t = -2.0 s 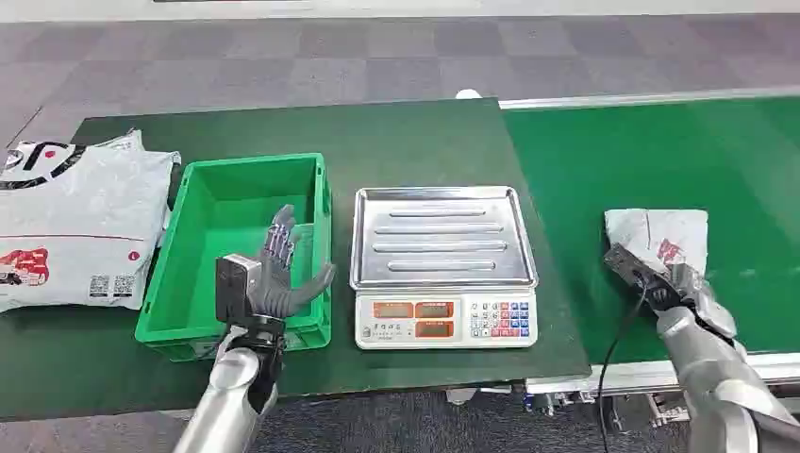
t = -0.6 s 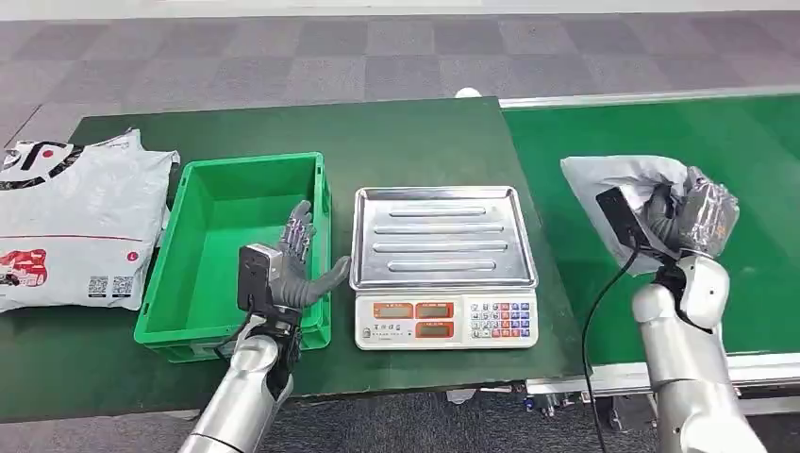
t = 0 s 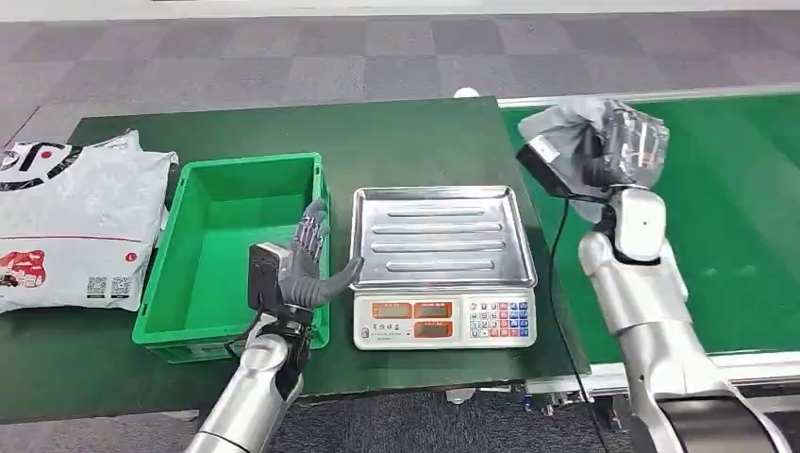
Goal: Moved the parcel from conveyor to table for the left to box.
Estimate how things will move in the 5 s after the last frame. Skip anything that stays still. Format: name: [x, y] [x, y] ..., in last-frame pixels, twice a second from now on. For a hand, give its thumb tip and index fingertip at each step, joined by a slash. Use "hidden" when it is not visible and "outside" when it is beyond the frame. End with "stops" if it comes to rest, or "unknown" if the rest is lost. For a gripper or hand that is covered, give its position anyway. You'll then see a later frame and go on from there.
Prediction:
small white plastic parcel: [579, 154] [448, 165] [412, 222] [414, 224] [416, 227] [418, 230] [414, 231] [415, 238] [427, 249] [439, 261] [447, 263]
left robot hand: [360, 259]/[320, 200] [360, 253]/[320, 195] [351, 254]/[315, 194] [346, 251]/[306, 192] [341, 247]/[297, 190] [336, 244]/[289, 188] [330, 218]/[272, 158] [410, 260]/[406, 178] [427, 273]/[432, 217] [443, 286]/[457, 257] [464, 270]/[483, 250]
right robot hand: [585, 138]/[600, 115] [488, 148]/[496, 116] [395, 223]/[392, 184] [425, 220]/[428, 171] [454, 217]/[464, 157] [484, 214]/[500, 144] [535, 204]/[570, 168] [531, 189]/[570, 155] [525, 193]/[563, 156] [519, 197]/[556, 157] [515, 212]/[552, 169]

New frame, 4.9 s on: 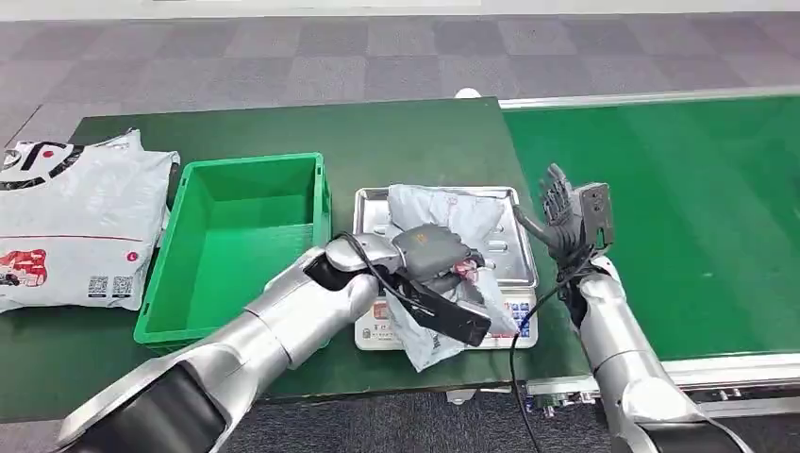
small white plastic parcel: [446, 269] [441, 234] [382, 182] [306, 167] [291, 195] [277, 224] [264, 246] [260, 243] stops
long white plastic parcel: hidden hidden hidden hidden hidden hidden [793, 224] [790, 228] [788, 231] [785, 233] [782, 235]
left robot hand: [460, 278]/[480, 259] [465, 238]/[482, 213] [405, 190]/[418, 159] [325, 165]/[332, 129] [311, 193]/[314, 145] [297, 221]/[295, 160] [298, 242]/[293, 170] [360, 233]/[361, 154] [394, 226]/[385, 155] [385, 226]/[354, 172] [372, 234]/[334, 178]
right robot hand: [515, 208]/[552, 165] [515, 226]/[553, 181] [525, 230]/[564, 184] [544, 238]/[583, 193] [548, 244]/[587, 198] [551, 249]/[591, 203] [548, 252]/[588, 205] [519, 242]/[556, 194] [476, 237]/[512, 186] [437, 237]/[473, 185] [434, 238]/[476, 181]

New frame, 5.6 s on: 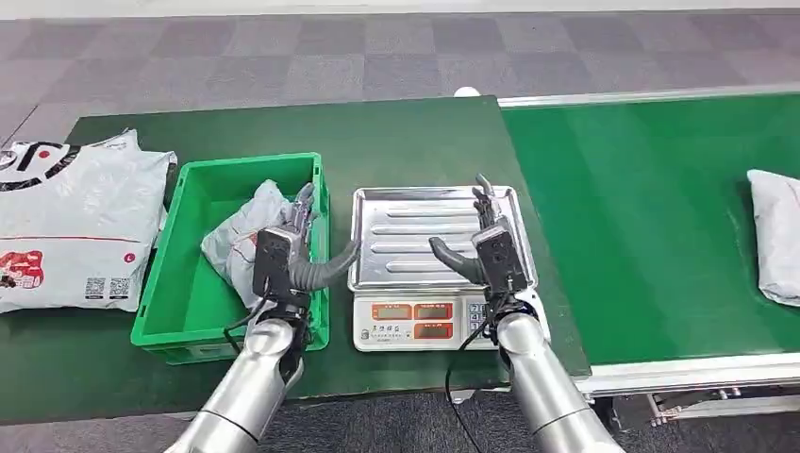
long white plastic parcel: [778, 237] [774, 237] [771, 238] [768, 239] [766, 241] [763, 243] [760, 244] [757, 245] [754, 247] [749, 248] [742, 248]
left robot hand: [356, 243]/[311, 185] [358, 241]/[314, 183] [359, 239]/[316, 181] [361, 237]/[319, 178] [367, 235]/[324, 175] [373, 236]/[331, 175] [373, 243]/[331, 181] [372, 251]/[330, 188] [371, 259]/[329, 195] stops
right robot hand: [431, 239]/[479, 176] [431, 237]/[478, 175] [430, 235]/[477, 173] [430, 235]/[477, 173] [431, 239]/[478, 178] [442, 242]/[491, 183] [506, 249]/[557, 188] [582, 257]/[636, 194] [659, 265]/[715, 199] [660, 267]/[715, 201] [721, 305]/[774, 277]

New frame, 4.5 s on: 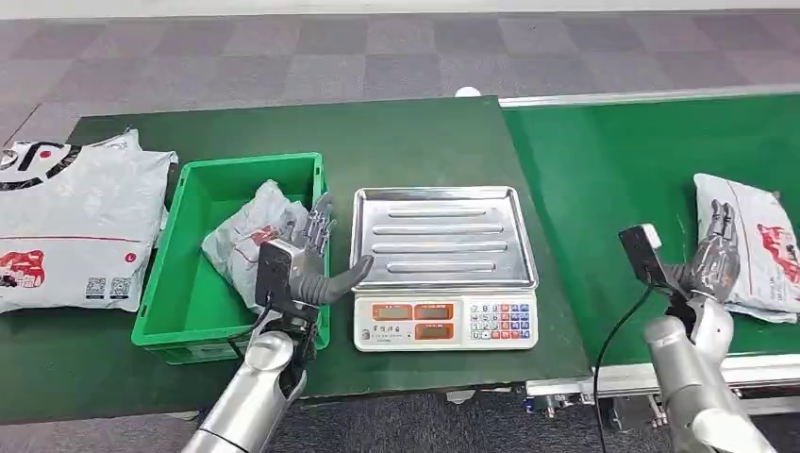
long white plastic parcel: [749, 248] [742, 248] [736, 248] [730, 248] [724, 248] [719, 248] [711, 248] [704, 248] [696, 248] [689, 248] [680, 248]
right robot hand: [660, 267]/[715, 201] [721, 305]/[774, 277] [714, 304]/[765, 282] [713, 301]/[764, 275] [711, 298]/[762, 268] [702, 292]/[749, 264] [689, 288]/[735, 258] [679, 286]/[724, 259] [675, 285]/[720, 259] stops

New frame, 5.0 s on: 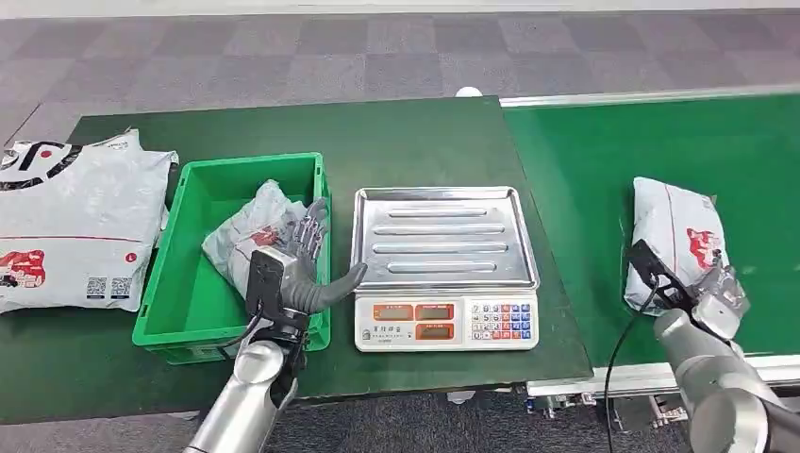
long white plastic parcel: [680, 248] [673, 249] [666, 250] [659, 252] [655, 244] [652, 236] [649, 229] [649, 132] [570, 146] [470, 187] [391, 222]
left robot hand: [364, 265]/[324, 199] [361, 267]/[321, 200] [358, 269]/[319, 201] [355, 270]/[316, 203] [351, 270]/[311, 203] [347, 270]/[306, 203] [344, 270]/[301, 203] [352, 261]/[310, 193] [355, 258]/[312, 191] stops
right robot hand: [675, 285]/[718, 259] [668, 285]/[710, 264] [661, 285]/[703, 268] [654, 285]/[695, 273] [652, 272]/[689, 259] [650, 258]/[683, 245] [649, 244]/[678, 231] [650, 175]/[675, 156] [583, 194]/[601, 170] [499, 234]/[509, 205] [433, 265]/[439, 228]

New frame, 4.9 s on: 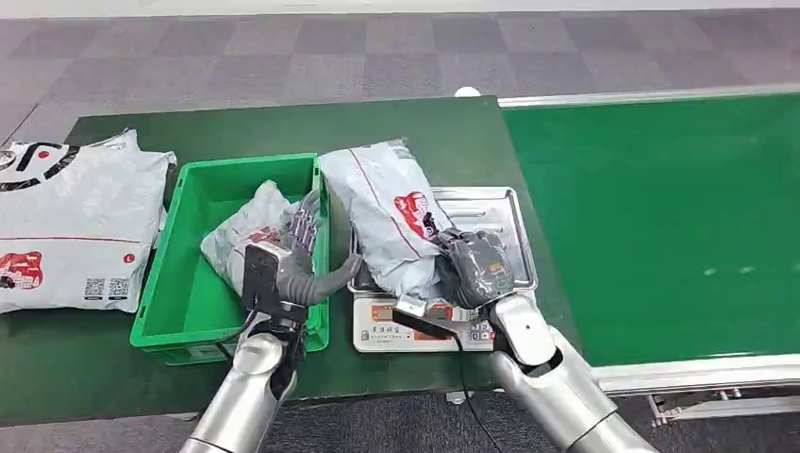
long white plastic parcel: [391, 220] [392, 231] [392, 241] [393, 249] [398, 252] [402, 254] [405, 251] [407, 235] [409, 194] [352, 134] [241, 137]
left robot hand: [359, 257]/[315, 191] [359, 257]/[315, 191] [359, 257]/[315, 190] [363, 259]/[325, 194] [386, 269]/[373, 221] [409, 279]/[421, 248] [418, 273]/[436, 250] [429, 259]/[444, 230] [437, 227]/[449, 189] [390, 176]/[402, 137] [300, 168]/[300, 132]
right robot hand: [431, 267]/[435, 233] [441, 261]/[456, 210] [451, 255]/[476, 186] [460, 246]/[495, 166] [469, 227]/[505, 158] [478, 207]/[516, 150] [479, 205]/[518, 152] [481, 210]/[518, 154] [484, 212]/[521, 156] [485, 213]/[524, 155] [486, 224]/[525, 168]

